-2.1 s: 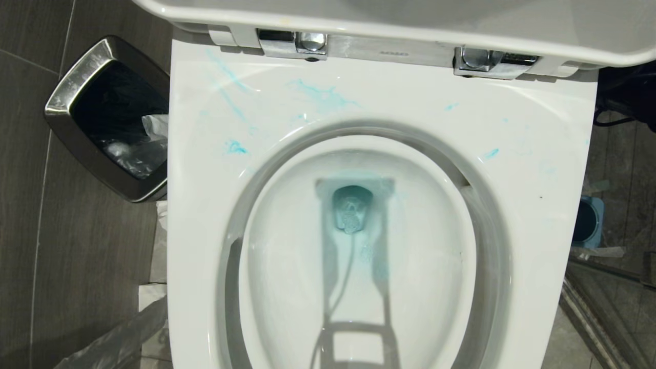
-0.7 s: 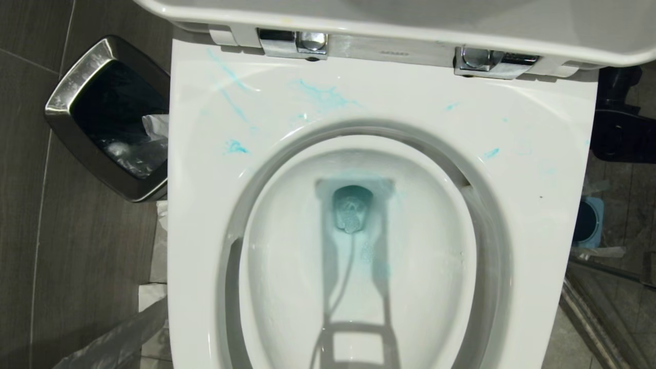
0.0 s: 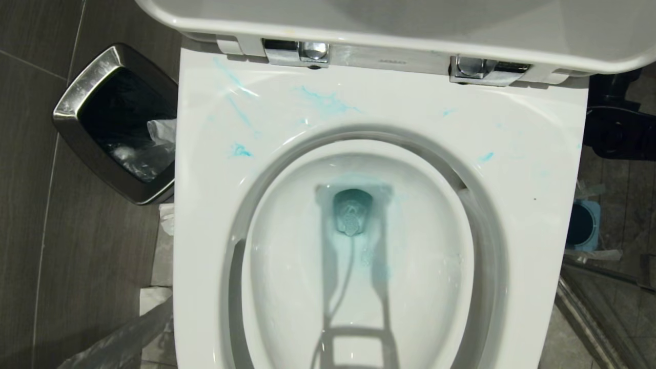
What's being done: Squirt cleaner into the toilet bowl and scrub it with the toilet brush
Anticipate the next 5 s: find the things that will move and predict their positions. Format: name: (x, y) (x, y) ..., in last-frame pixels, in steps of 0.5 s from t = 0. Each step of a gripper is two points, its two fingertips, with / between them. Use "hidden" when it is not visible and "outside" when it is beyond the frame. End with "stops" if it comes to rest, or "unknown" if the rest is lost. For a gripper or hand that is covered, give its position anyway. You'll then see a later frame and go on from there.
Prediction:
right gripper: (557, 138)/(562, 106) (550, 141)/(555, 109) (536, 144)/(541, 114) (522, 149)/(526, 120) (510, 160)/(513, 131) (496, 168)/(499, 140) (485, 179)/(488, 151) (482, 189)/(485, 161) (487, 202)/(490, 174) (496, 213)/(499, 185) (501, 218)/(504, 191)

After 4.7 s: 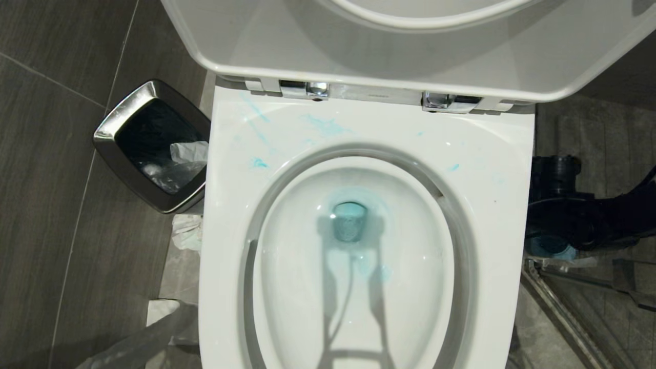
right gripper: (500, 217)/(503, 190) (502, 219)/(505, 192) (501, 222)/(504, 194) (494, 231)/(497, 204) (488, 246)/(491, 218) (490, 263)/(494, 235) (494, 267)/(497, 239) (495, 259)/(498, 231) (486, 250)/(489, 223) (477, 241)/(480, 214) (469, 235)/(472, 208)

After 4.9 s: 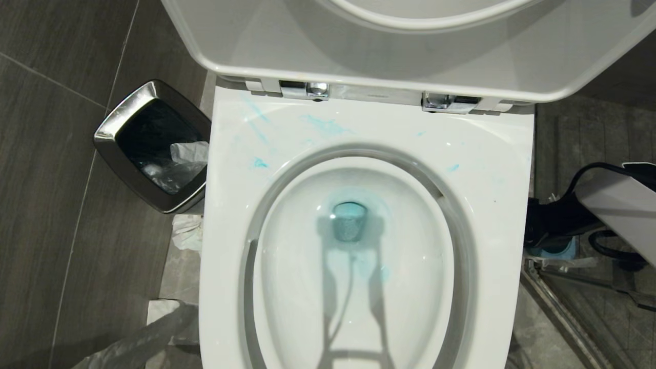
right gripper: (472, 236)/(475, 208) (463, 234)/(466, 206) (452, 234)/(456, 206) (453, 232)/(456, 204) (451, 230)/(454, 203) (450, 222)/(452, 202) (450, 216)/(452, 206) (450, 215)/(452, 207) (450, 214)/(452, 207) (451, 213)/(453, 205) (456, 204)/(458, 197)

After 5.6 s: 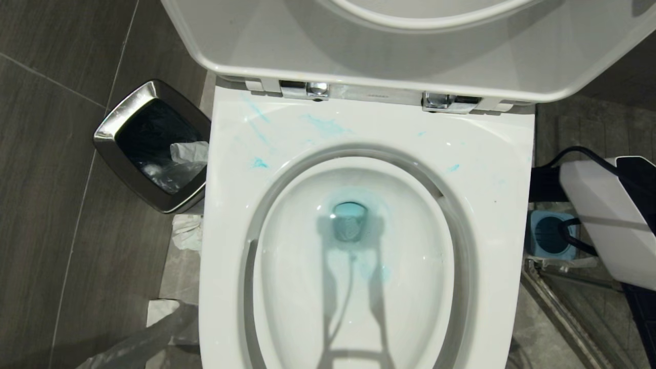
right gripper: (462, 195)/(464, 188) (481, 181)/(484, 174) (515, 161)/(519, 154) (551, 144)/(559, 138) outside outside outside outside outside outside outside

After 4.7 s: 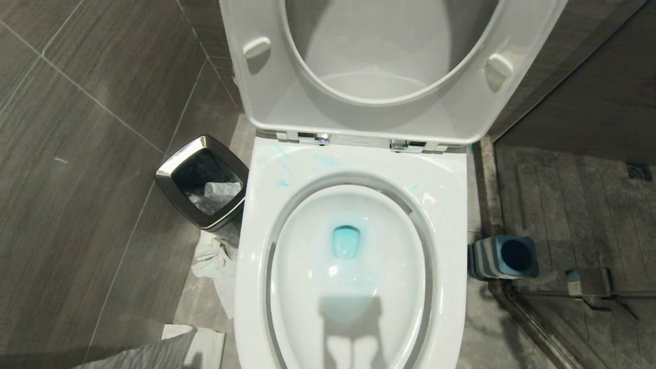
toilet brush with white handle and black bristles: hidden hidden (623, 29) (505, 59) (421, 97) (393, 136) (369, 140) (348, 135) (334, 169) (324, 201) (313, 219)
right gripper: outside outside outside outside (401, 31)/(422, 23) (373, 116)/(392, 111) (353, 144)/(370, 141) (337, 154)/(353, 153) (328, 185)/(341, 184) (320, 212)/(332, 209) (311, 231)/(322, 227)

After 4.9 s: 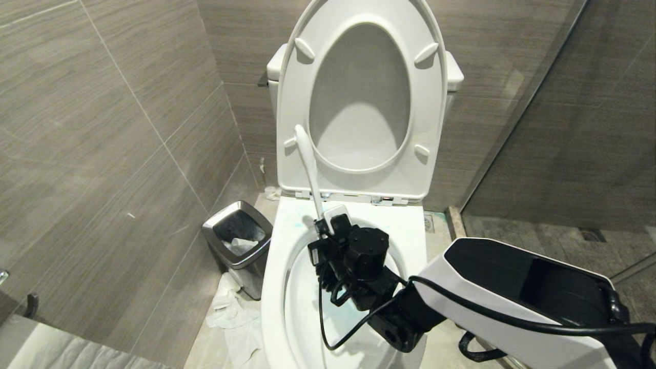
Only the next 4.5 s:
toilet brush with white handle and black bristles: (318, 213) (301, 236) (339, 253) (357, 224) (335, 196) (297, 210) (302, 238) (338, 243) (345, 210) (317, 206)
right gripper: (315, 222)/(326, 219) (300, 254)/(312, 249) (337, 264)/(350, 260) (353, 233)/(365, 229) (331, 203)/(342, 199) (292, 216)/(304, 212) (297, 245)/(309, 240) (335, 251)/(348, 247) (342, 215)/(353, 211) (313, 209)/(324, 206)

